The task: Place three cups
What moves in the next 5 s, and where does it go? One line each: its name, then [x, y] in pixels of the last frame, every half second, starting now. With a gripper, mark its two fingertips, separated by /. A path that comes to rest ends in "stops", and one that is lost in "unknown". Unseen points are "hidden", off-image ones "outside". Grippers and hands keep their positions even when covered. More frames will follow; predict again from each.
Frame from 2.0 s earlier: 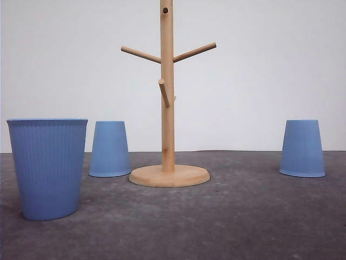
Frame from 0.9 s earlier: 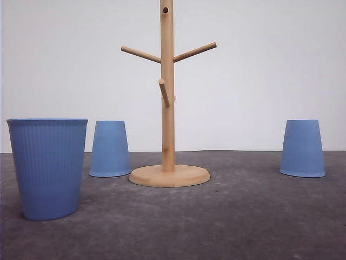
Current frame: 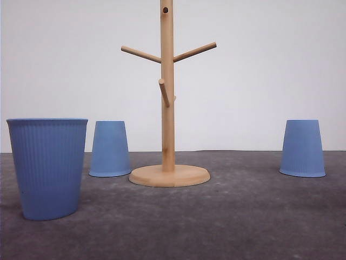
blue ribbed cup: [110, 149] [110, 149] [110, 149] [110, 149] [110, 149] [110, 149] [110, 149] [110, 148] [103, 146] [76, 94] [76, 41]
robot's left gripper: outside outside outside [37, 69]/[62, 57] [96, 94]/[116, 86] [103, 127]/[128, 121] [105, 141]/[128, 137] [110, 140]/[124, 137] [99, 137]/[113, 134] [67, 87]/[81, 78] [65, 35]/[75, 19]
robot's right gripper: outside [345, 49]/outside [341, 47]/outside [344, 49]/outside [345, 50]/outside stops

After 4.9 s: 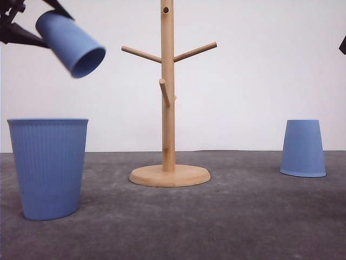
blue ribbed cup: [71, 44] [95, 29] [119, 50] [125, 57] [128, 62] [128, 65] stops
robot's left gripper: [61, 42]/[71, 27] [85, 28]/[93, 10] [111, 51]/[119, 34] [116, 63]/[128, 39] [117, 63]/[129, 38] [104, 67]/[117, 43] [62, 42]/[75, 29] [22, 40]/[40, 31] outside/[8, 67] stops
robot's right gripper: outside outside [345, 50]/outside [345, 50]/outside [345, 50]/outside [345, 50]/outside [345, 50]/outside outside outside [315, 78]/outside [287, 122]/[318, 127]

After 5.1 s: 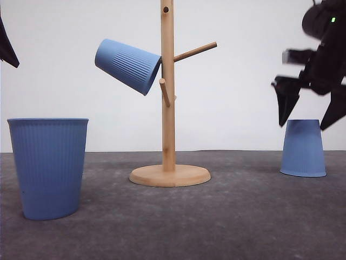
blue ribbed cup: [303, 149] [303, 135] [302, 111] [287, 50] [272, 21] [250, 24] [224, 48] [212, 59] [210, 61] [208, 63] [208, 64]
robot's right gripper: [286, 130]/[318, 135] [293, 143]/[310, 145] [297, 117]/[314, 120] [286, 36]/[301, 47] outside/[291, 18] [260, 3]/[265, 24] [230, 24]/[236, 43] [213, 38]/[221, 59] [214, 37]/[224, 63] [213, 36]/[225, 65] [240, 27]/[255, 55]

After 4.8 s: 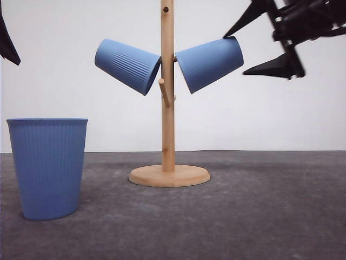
blue ribbed cup: [48, 167] [48, 167] [48, 167] [48, 167] [84, 116] [130, 51] [176, 4] [186, 0] [197, 0] [222, 0] [231, 33]
robot's left gripper: outside/[9, 64] outside/[9, 66] outside/[6, 92] [14, 157]/[38, 148] [38, 152]/[38, 152] [100, 69]/[100, 69] [159, 14]/[159, 14] [165, 9]/[165, 9] [161, 20]/outside [133, 48]/[149, 5] [102, 64]/[118, 27]
robot's right gripper: [226, 41]/[239, 69] [267, 24]/[287, 48] [314, 58]/[345, 75] [315, 64]/outside [299, 61]/[326, 80] outside/[241, 45] outside/[196, 19] outside/[192, 15] outside/[193, 15] outside/[243, 16] outside/[246, 56]

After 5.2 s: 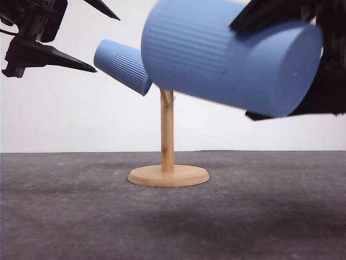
blue ribbed cup: [229, 56] [197, 50] [168, 72] [161, 73] [163, 84] [163, 93] [163, 98] [161, 101] [161, 103] stops
robot's left gripper: [100, 65]/[115, 28] [98, 65]/[114, 29] [68, 91]/[91, 60] [45, 79]/[70, 58] [45, 79]/[69, 58] stops
robot's right gripper: [229, 44]/[240, 96] [175, 24]/[188, 64] [145, 49]/[148, 76] [142, 52]/[143, 77] [143, 64]/[144, 87] [142, 78]/[143, 102] [146, 76]/[147, 107] [146, 71]/[147, 104] [146, 68]/[146, 104] [134, 52]/[133, 91] [141, 35]/[145, 75]

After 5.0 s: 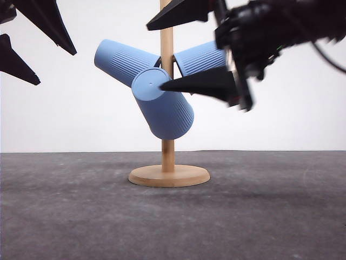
robot's left gripper: [44, 80]/[68, 60] [42, 81]/[67, 60] [21, 66]/[49, 50] [22, 73]/[22, 73] [21, 70]/[21, 70] outside outside stops
robot's right gripper: [143, 35]/[149, 74] [275, 102]/[311, 125] [303, 77]/[333, 80] [316, 76]/[317, 76] [316, 76]/[317, 76] [316, 76]/[317, 76] [316, 76]/[317, 76] [316, 76]/[317, 76] [329, 54]/[330, 54] outside outside

